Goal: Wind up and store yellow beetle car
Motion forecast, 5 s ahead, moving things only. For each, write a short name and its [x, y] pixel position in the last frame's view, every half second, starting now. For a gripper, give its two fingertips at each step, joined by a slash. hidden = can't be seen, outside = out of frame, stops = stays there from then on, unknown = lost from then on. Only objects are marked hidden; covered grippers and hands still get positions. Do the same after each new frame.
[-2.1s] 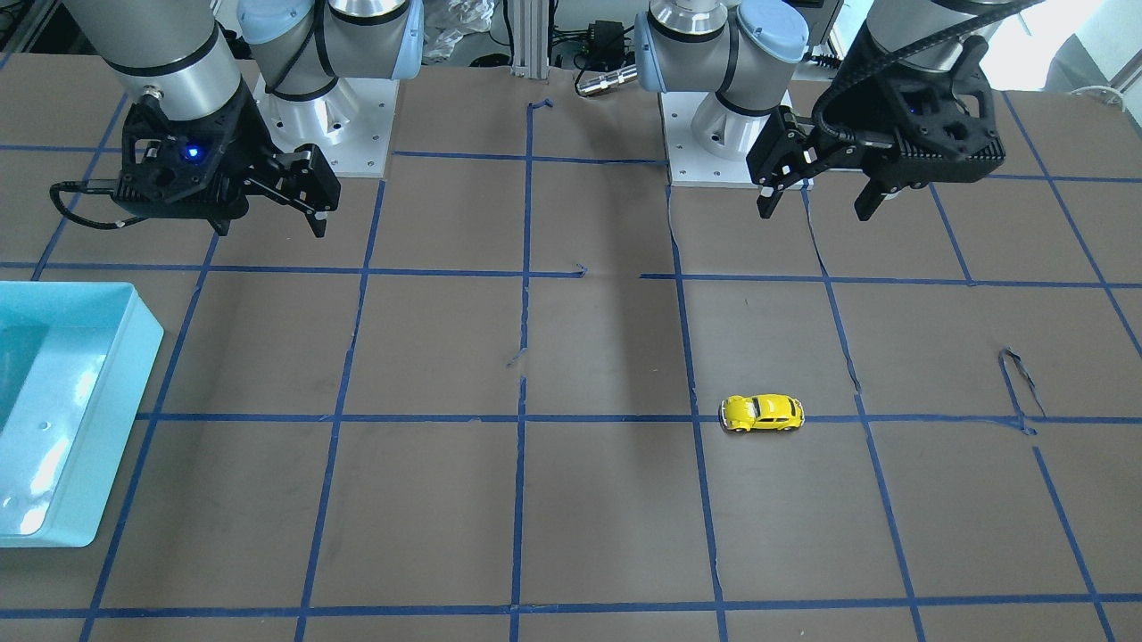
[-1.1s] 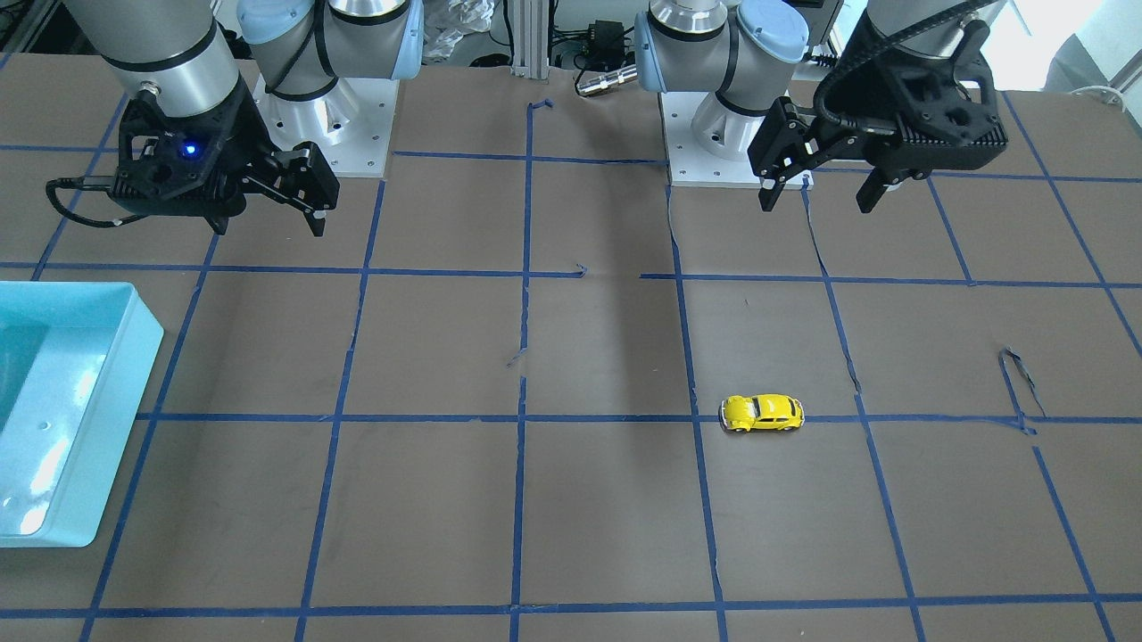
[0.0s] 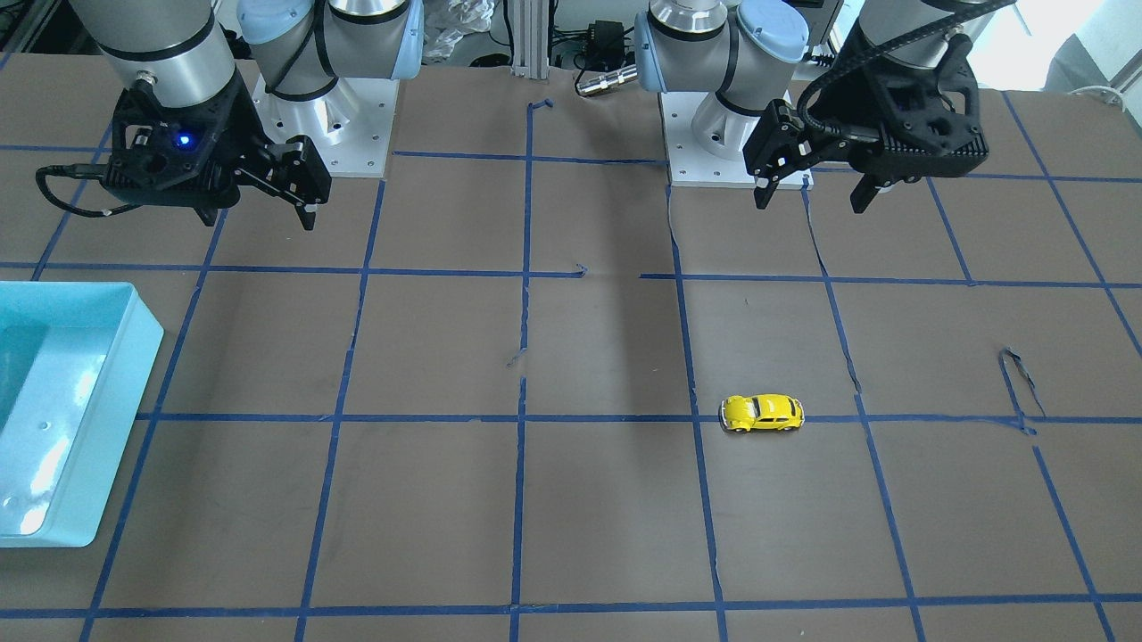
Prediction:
robot's left gripper: [850, 206]/[762, 203] [850, 207]/[762, 203] [849, 208]/[761, 204] [846, 213]/[759, 210] [845, 218]/[758, 212] [826, 271]/[745, 242] [806, 328]/[744, 284] [797, 366]/[756, 313] [784, 406]/[760, 355] [783, 424]/[773, 375] [779, 434]/[769, 378]

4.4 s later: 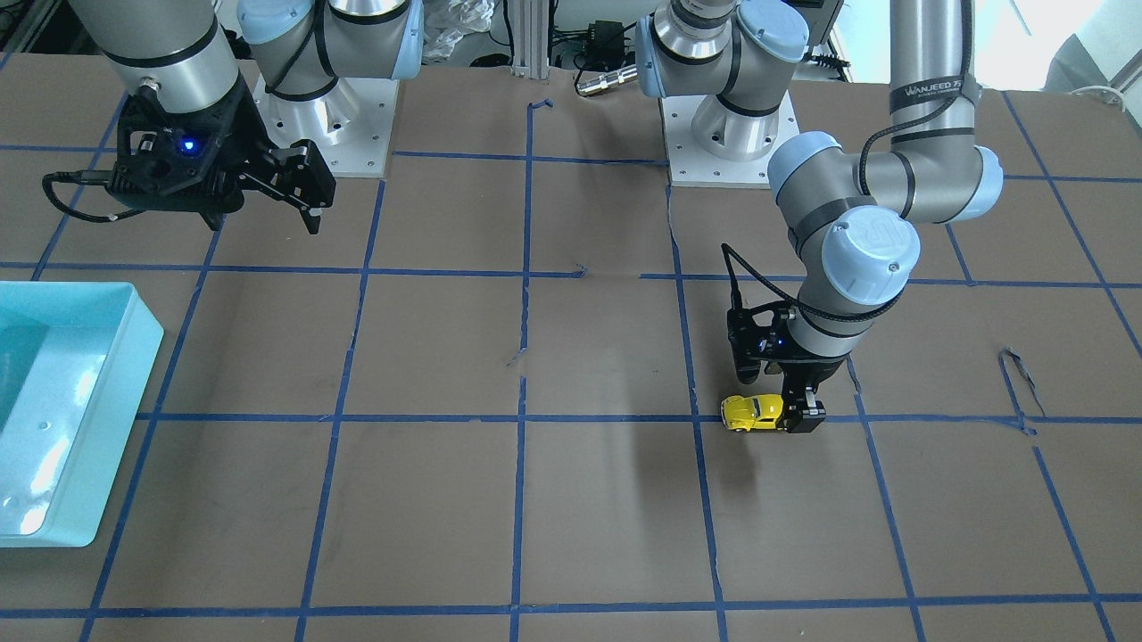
yellow beetle toy car: [762, 414] [762, 414] [762, 414] [762, 414] [762, 414] [769, 414] [783, 415] [808, 413] [833, 411] [833, 410] [807, 410]
robot's left gripper: [782, 422]/[771, 374] [781, 433]/[771, 377] [773, 433]/[762, 380] [770, 431]/[760, 383] [767, 429]/[759, 388] [768, 427]/[762, 395] [788, 424]/[781, 399] [821, 423]/[814, 398] [841, 420]/[833, 395] [850, 419]/[842, 393] [858, 428]/[845, 384]

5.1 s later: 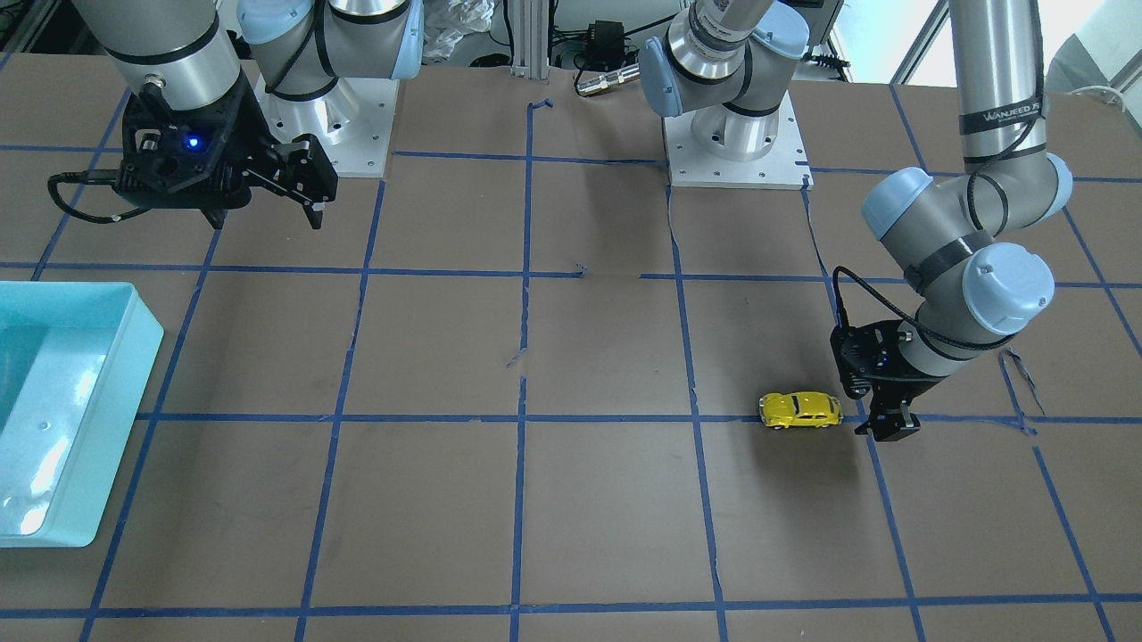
yellow beetle toy car: [801, 410] [615, 413] [429, 415] [321, 417] [235, 418] [198, 419] [198, 419] [198, 419] [198, 419] [198, 419] [174, 409]
robot's left gripper: [860, 429]/[845, 382] [860, 431]/[845, 383] [831, 431]/[809, 383] [798, 395]/[751, 349] [793, 318]/[717, 289] [807, 230]/[717, 219] [821, 204]/[732, 200] [833, 189]/[744, 187] [854, 194]/[762, 195] [859, 174]/[767, 175] [845, 194]/[757, 194]
robot's right gripper: [316, 222]/[226, 222] [314, 222]/[225, 223] [312, 222]/[223, 223] [312, 224]/[223, 226] [305, 233]/[217, 258] [238, 271]/[165, 322] [208, 325]/[148, 381] [203, 370]/[159, 430] [209, 383]/[173, 443] [218, 387]/[186, 444] [207, 403]/[193, 433]

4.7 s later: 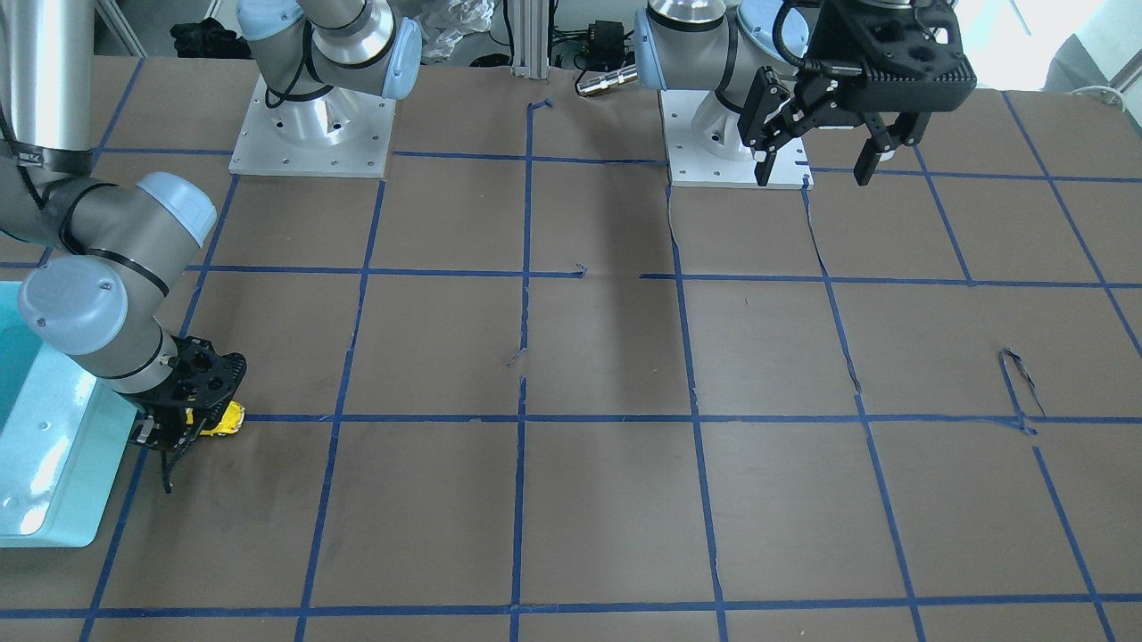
yellow beetle toy car: [198, 419] [157, 402] [116, 384] [80, 374] [62, 387] [45, 400] [32, 411] [38, 418] stops
robot's left gripper: [854, 182]/[763, 182] [843, 198]/[754, 199] [859, 191]/[768, 193] [841, 217]/[752, 218] [847, 225]/[758, 228] stops
robot's right gripper: [215, 393]/[190, 440] [204, 404]/[189, 434] [178, 386]/[161, 420] [52, 344]/[30, 383] outside [18, 379]/[1, 413] [34, 396]/[18, 429] [26, 386]/outside outside [39, 270]/outside [144, 243]/[46, 256]

